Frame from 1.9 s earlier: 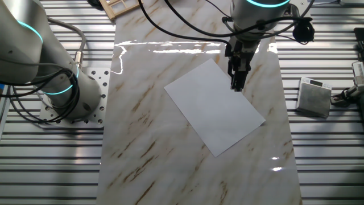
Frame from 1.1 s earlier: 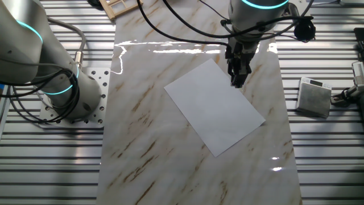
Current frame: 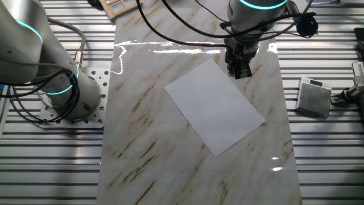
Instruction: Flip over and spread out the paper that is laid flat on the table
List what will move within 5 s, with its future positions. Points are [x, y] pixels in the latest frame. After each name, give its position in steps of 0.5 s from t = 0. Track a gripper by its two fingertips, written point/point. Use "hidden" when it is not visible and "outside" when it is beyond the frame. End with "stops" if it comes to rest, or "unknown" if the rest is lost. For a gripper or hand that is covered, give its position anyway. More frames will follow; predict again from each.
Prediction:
gripper: [231, 73]/[232, 75] [231, 73]/[232, 75] [231, 73]/[232, 75] [231, 73]/[232, 75] [231, 74]/[231, 74] [231, 73]/[231, 73] [234, 77]/[234, 77] [242, 88]/[242, 88] [251, 99]/[251, 99] [259, 105]/[259, 105] [257, 105]/[257, 105]

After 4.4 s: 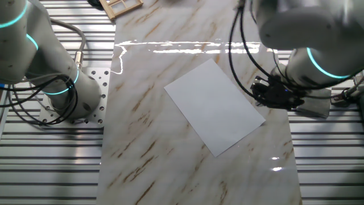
gripper: [258, 104]/[258, 104] [257, 105]/[257, 105] [259, 105]/[259, 105] [258, 106]/[258, 106] [262, 111]/[267, 113] [267, 115]/[273, 117] [269, 119]/[275, 120] [268, 120]/[274, 121] [266, 120]/[271, 121] [259, 120]/[265, 121] [259, 120]/[263, 121]

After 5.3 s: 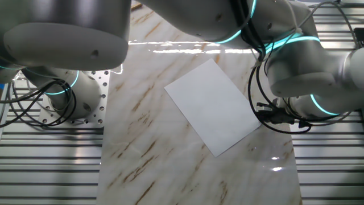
white sheet of paper: [214, 106] [217, 106] [220, 104] [219, 103] [218, 102] [218, 101] [217, 91] [215, 82] [211, 77] stops
gripper: [261, 120]/[261, 120] [263, 114]/[263, 114] [261, 105]/[261, 105] [256, 101]/[256, 101] [256, 100]/[256, 100] [256, 100]/[256, 100] [250, 80]/[250, 80] [242, 63]/[242, 63] [239, 55]/[239, 55] [238, 52]/[238, 52] [239, 52]/[239, 52]

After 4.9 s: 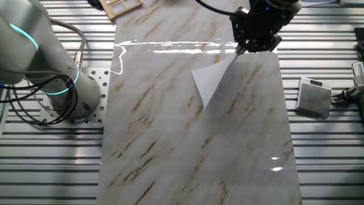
white sheet of paper: [212, 77] [212, 77] [212, 65] [215, 61] [216, 59] [216, 58] [216, 58] [213, 62] [220, 75] [229, 90] [234, 89]
gripper: [239, 52]/[239, 52] [238, 50]/[238, 50] [227, 29]/[227, 29] [230, 30]/[230, 30] [228, 27]/[228, 27] [228, 26]/[228, 26] [228, 26]/[228, 26] [227, 30]/[227, 30] [233, 42]/[233, 42] [244, 52]/[244, 52] [253, 51]/[253, 51]

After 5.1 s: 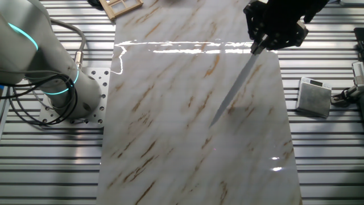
white sheet of paper: [235, 88] [235, 89] [233, 85] [218, 82] [219, 81] [217, 83] [217, 86] [215, 96] [209, 105] stops
gripper: [254, 51]/[254, 51] [253, 51]/[253, 51] [245, 52]/[245, 52] [238, 48]/[238, 48] [233, 48]/[233, 48] [232, 48]/[232, 48] [232, 48]/[232, 48] [232, 48]/[232, 48] [228, 45]/[236, 52] [226, 43]/[238, 53] [231, 47]/[233, 49]

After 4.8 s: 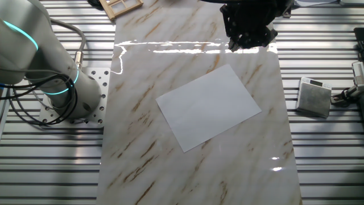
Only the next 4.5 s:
gripper: [228, 45]/[236, 51] [232, 48]/[232, 48] [230, 47]/[230, 47] [229, 47]/[229, 47] [238, 66]/[238, 66] [250, 89]/[250, 89] [251, 94]/[251, 94] [252, 95]/[252, 95] [260, 113]/[260, 113] [258, 125]/[258, 125]

